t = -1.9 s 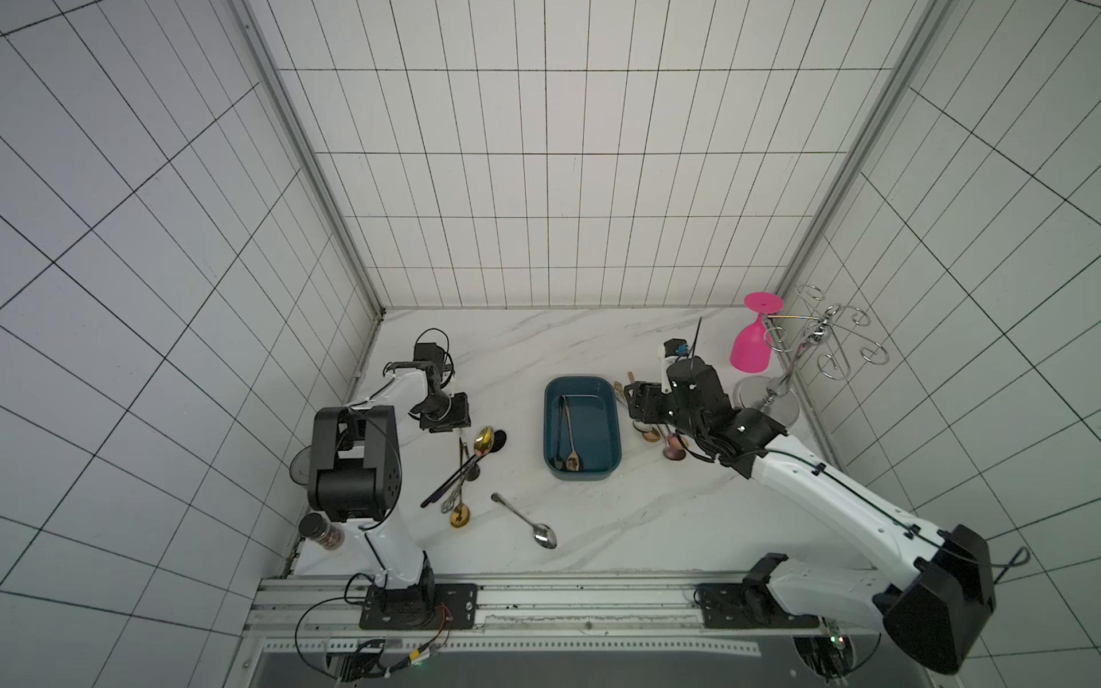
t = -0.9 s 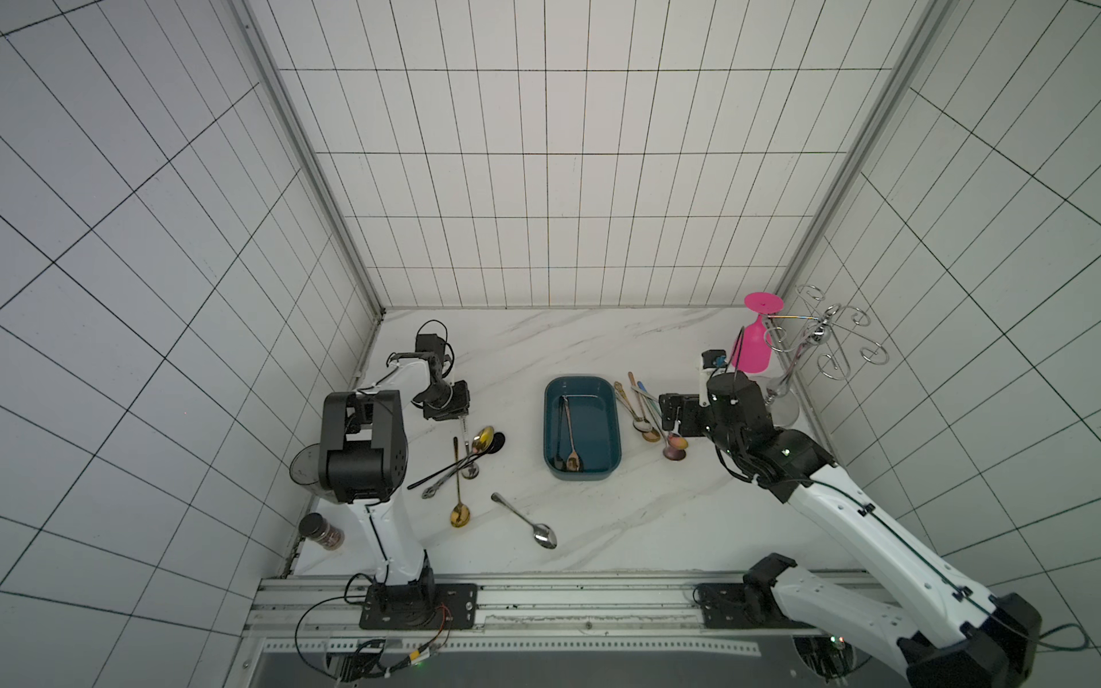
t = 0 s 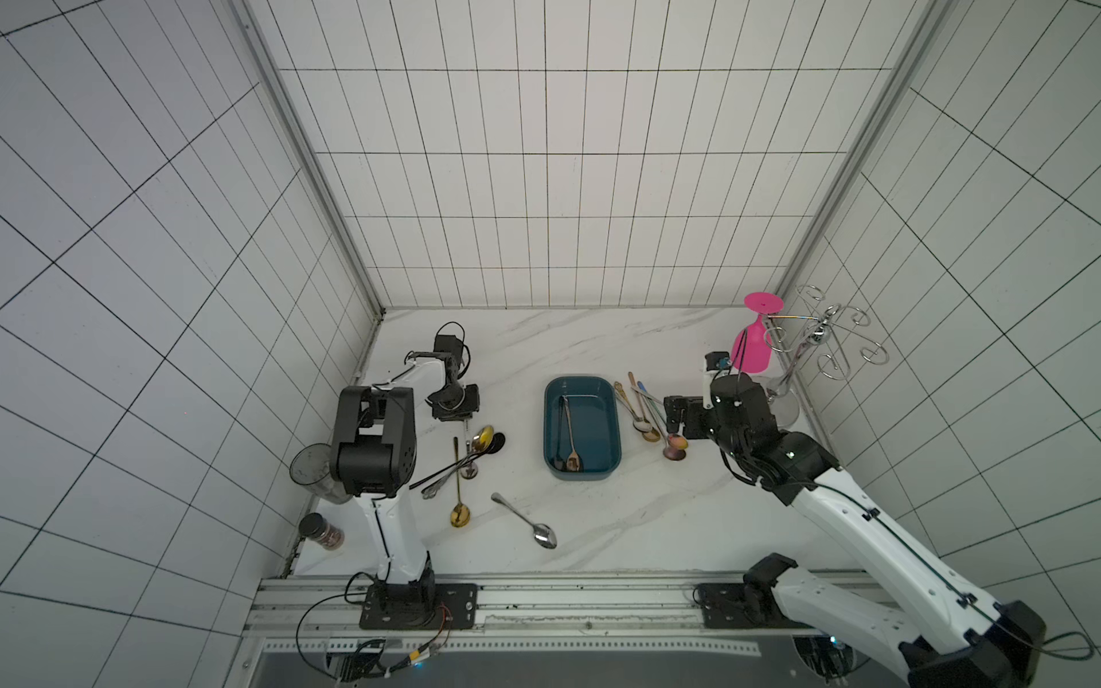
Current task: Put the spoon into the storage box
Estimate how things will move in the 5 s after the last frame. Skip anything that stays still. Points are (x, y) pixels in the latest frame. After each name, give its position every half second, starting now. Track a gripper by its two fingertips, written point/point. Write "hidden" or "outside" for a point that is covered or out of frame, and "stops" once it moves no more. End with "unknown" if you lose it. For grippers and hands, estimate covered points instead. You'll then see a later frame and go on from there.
silver spoon with white handle: (468, 449) (478, 435) (514, 354) (521, 346) (528, 342) (532, 341) (530, 344) (519, 363) (514, 377) stops
gold spoon with ornate silver handle: (459, 463) (468, 449) (511, 413) stops
long purple spoon: (458, 461) (463, 451) (487, 430) stops
long purple spoon: (466, 461) (475, 451) (497, 440) stops
robot's left gripper: (466, 418)/(472, 417) (474, 395)/(479, 394) (500, 347)/(501, 347) (504, 347)/(527, 348) (516, 336)/(541, 335) (523, 341)/(544, 339) (524, 342)/(541, 340) (514, 374)/(528, 372) (508, 371)/(531, 368) (515, 373)/(525, 372) (520, 372)/(522, 372)
robot's right gripper: (666, 400)/(713, 400) (670, 406)/(716, 405) (676, 408)/(722, 409) (681, 411)/(726, 415) (681, 416)/(725, 418) stops

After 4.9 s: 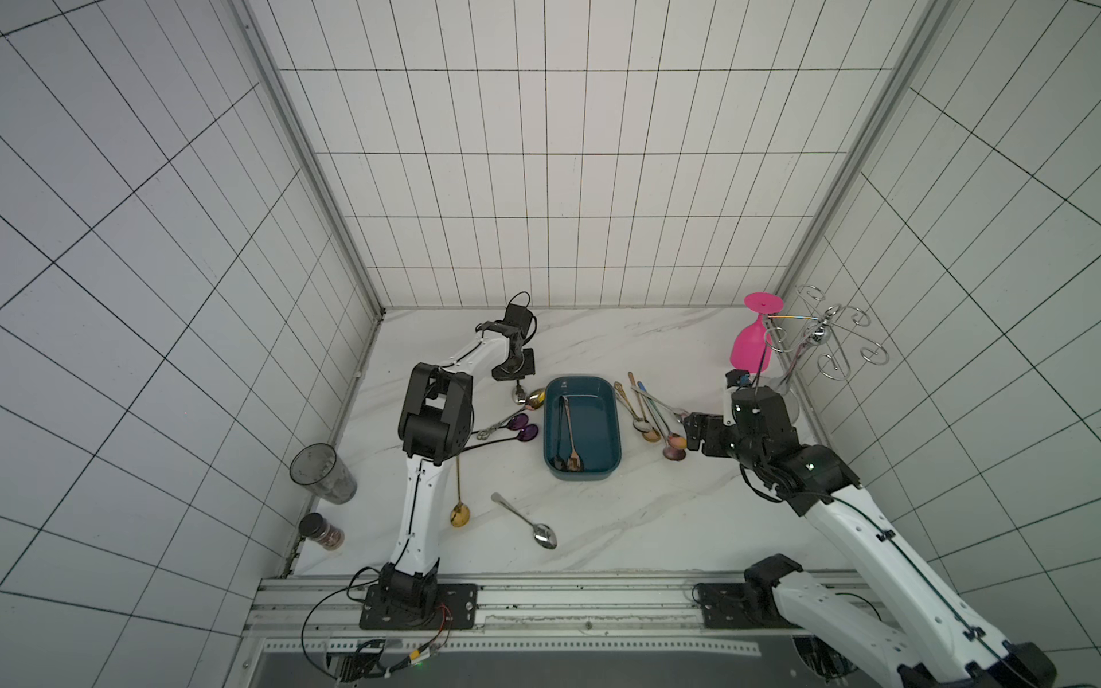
silver spoon with white handle: (520, 380) (532, 356) (567, 429) (580, 439) stops
small silver spoon: (666, 406) (666, 406) (666, 406) (666, 406) (666, 406) (666, 406) (667, 404) (667, 404) (671, 404) (671, 397) (635, 398)
robot's left gripper: (519, 374)/(521, 374) (535, 344)/(537, 343) (571, 412)/(573, 412) (572, 416)/(590, 414) (531, 372)/(561, 371) (475, 355)/(515, 353) (438, 349)/(479, 342) (434, 350)/(475, 342) (429, 349)/(470, 341) (425, 351)/(466, 345) (448, 386)/(485, 392)
robot's right gripper: (685, 421)/(728, 425) (686, 423)/(729, 425) (685, 420)/(727, 422) (680, 400)/(710, 397) (670, 402)/(695, 395) (660, 405)/(682, 397) (658, 401)/(670, 396) (659, 401)/(666, 398) (663, 399)/(665, 399) (675, 387)/(676, 387) (625, 392)/(627, 392)

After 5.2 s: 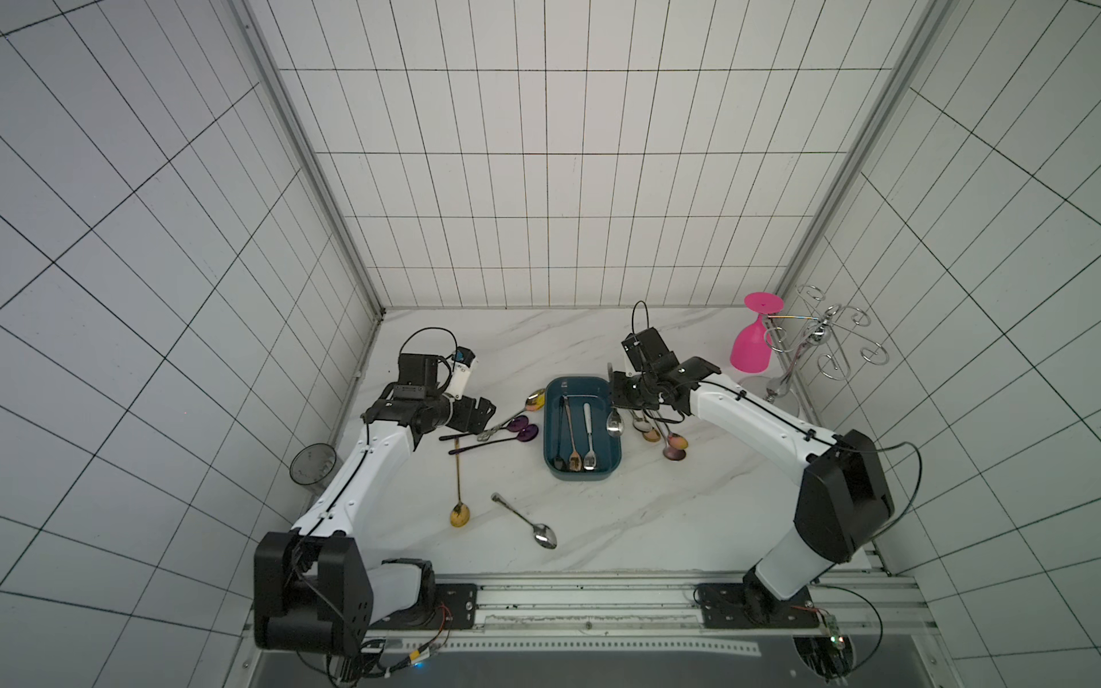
gold spoon with ornate silver handle: (511, 415) (511, 415) (511, 415) (511, 415) (508, 412) (503, 408) (501, 409) (497, 408) (494, 407) (490, 406) hidden
small silver spoon: (612, 402) (585, 420) (573, 439) stops
robot's left gripper: (459, 397)/(493, 410) (477, 412)/(503, 425) (485, 423)/(503, 433) (488, 426)/(502, 434) (488, 425)/(498, 431) (491, 426)/(496, 429) (491, 423)/(492, 423) (484, 419)/(496, 425) (485, 401)/(495, 404) (492, 403)/(493, 403) (503, 374)/(504, 375)
robot's right gripper: (611, 396)/(612, 396) (583, 414)/(586, 414) (582, 404)/(596, 406) (616, 395)/(640, 396) (638, 400)/(667, 401) (652, 395)/(686, 397) (654, 395)/(688, 397) (655, 397)/(690, 400) stops

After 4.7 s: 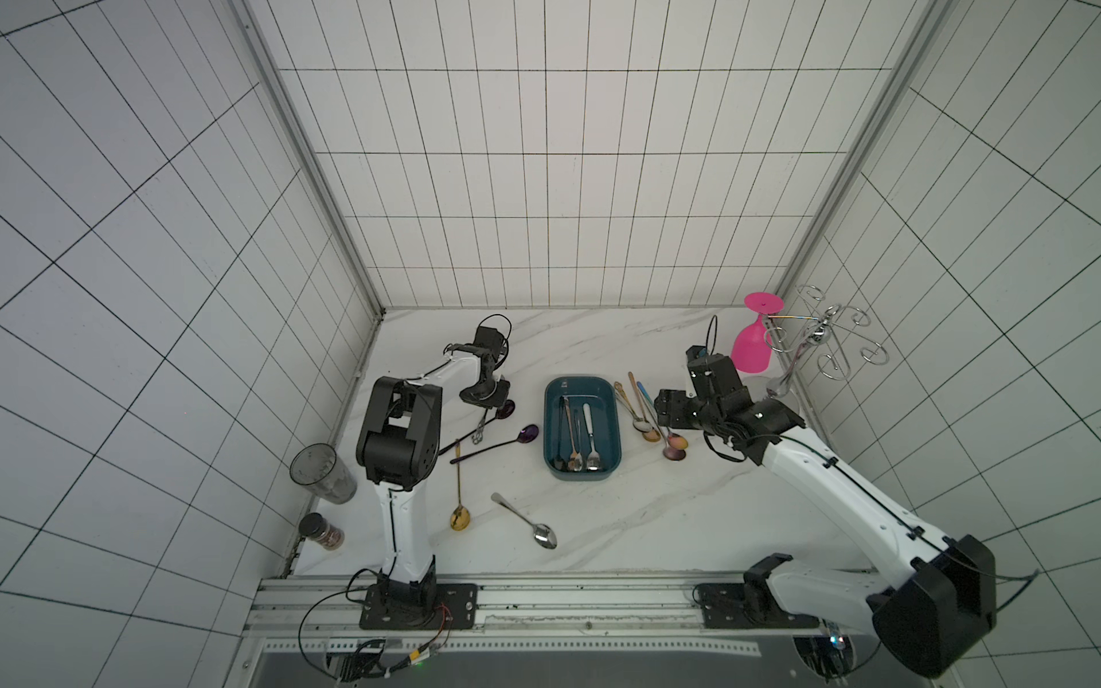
gold spoon with ornate silver handle: (490, 406) hidden hidden hidden (575, 429) stops
robot's left gripper: (491, 403)/(493, 403) (513, 358)/(514, 359) (536, 384)/(536, 385) (556, 416)/(555, 418) (570, 416)/(560, 427) (583, 409)/(564, 429) (581, 401)/(557, 431) (536, 399)/(528, 442) (474, 375)/(505, 412) (435, 377)/(479, 389) (428, 380)/(472, 387)
robot's right gripper: (656, 403)/(691, 405) (664, 404)/(699, 405) (674, 404)/(710, 406) (676, 410)/(713, 412) (678, 417)/(715, 418) (676, 420)/(711, 422) (663, 412)/(691, 411) (660, 412)/(683, 409) (660, 417)/(677, 413) (661, 420)/(674, 417) (664, 419)/(665, 418)

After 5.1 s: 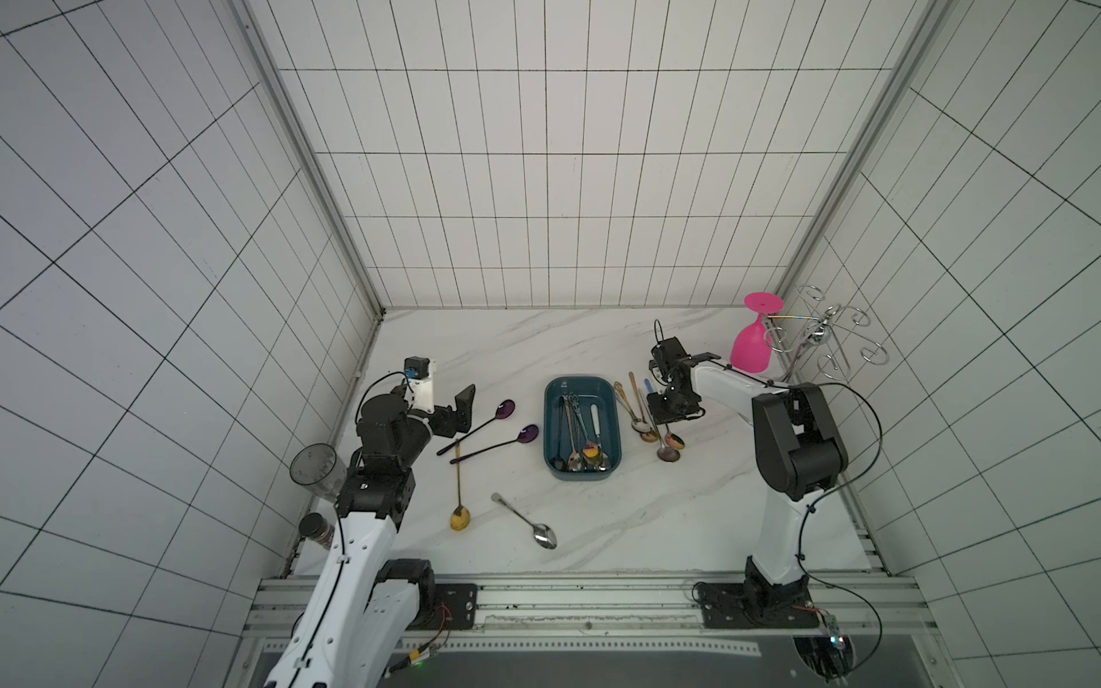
iridescent rainbow spoon: (662, 420) (662, 410) (631, 404) (594, 408) (576, 420) (576, 420) (576, 421) (579, 427) (583, 434) stops
robot's left gripper: (428, 380)/(471, 387) (425, 380)/(469, 386) (424, 381)/(468, 386) (424, 380)/(468, 386) (442, 388)/(480, 404) (459, 407)/(488, 435) (459, 410)/(488, 439) (461, 411)/(490, 439) (470, 421)/(489, 454) (482, 430)/(492, 461) (492, 435)/(500, 460)
robot's right gripper: (664, 419)/(665, 418) (669, 412)/(671, 411) (630, 406)/(632, 406) (590, 407)/(592, 407) (582, 399)/(596, 400) (591, 391)/(607, 392) (563, 391)/(579, 390) (565, 388)/(566, 388) (575, 397)/(577, 397) (583, 379)/(598, 378) (639, 374)/(671, 373)

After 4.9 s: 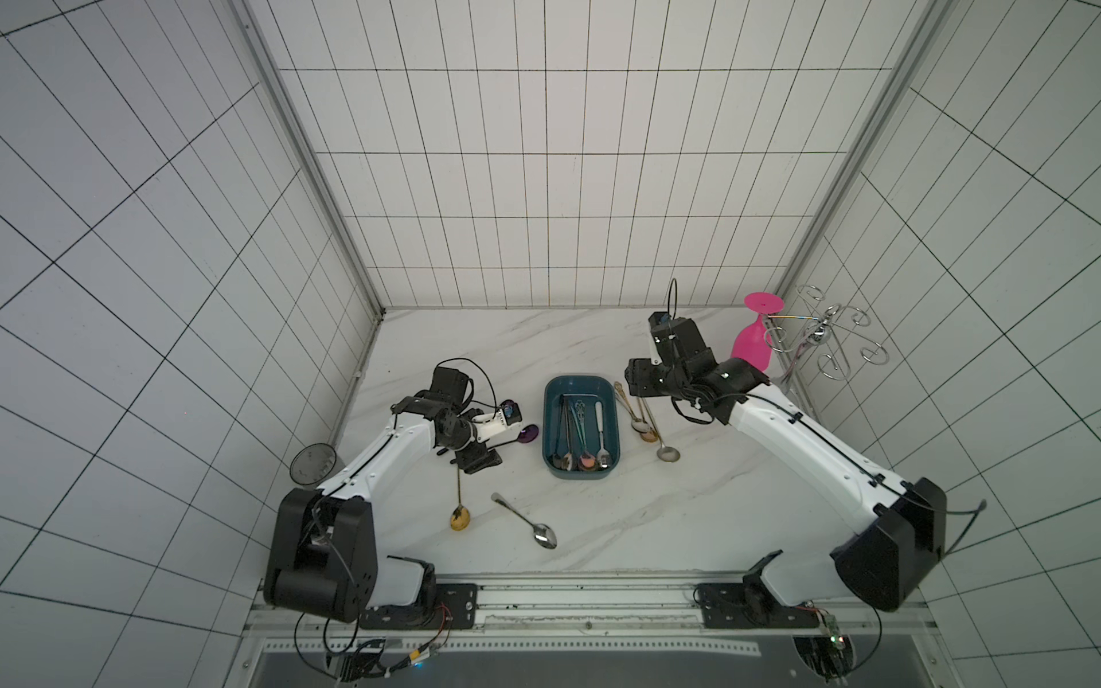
long purple spoon: (497, 444) (497, 444) (497, 444) (497, 444) (492, 424) (502, 404) (540, 412) (571, 426) (581, 435) stops
robot's left gripper: (491, 435)/(499, 462) (494, 439)/(500, 460) (493, 439)/(496, 454) (494, 447)/(494, 448) (490, 428)/(490, 429) (511, 396)/(511, 396) (569, 403)/(568, 403) (578, 401)/(570, 410) (591, 386)/(568, 412) (587, 365)/(564, 399) (542, 333)/(551, 378)
robot's right gripper: (626, 373)/(654, 372) (674, 379)/(717, 379) (693, 388)/(740, 388) (700, 391)/(748, 392) (704, 394)/(752, 395) (708, 398)/(757, 400) (712, 406)/(761, 408) (713, 408)/(763, 411) (703, 412)/(749, 413) (685, 423)/(717, 425) (667, 419)/(694, 421)

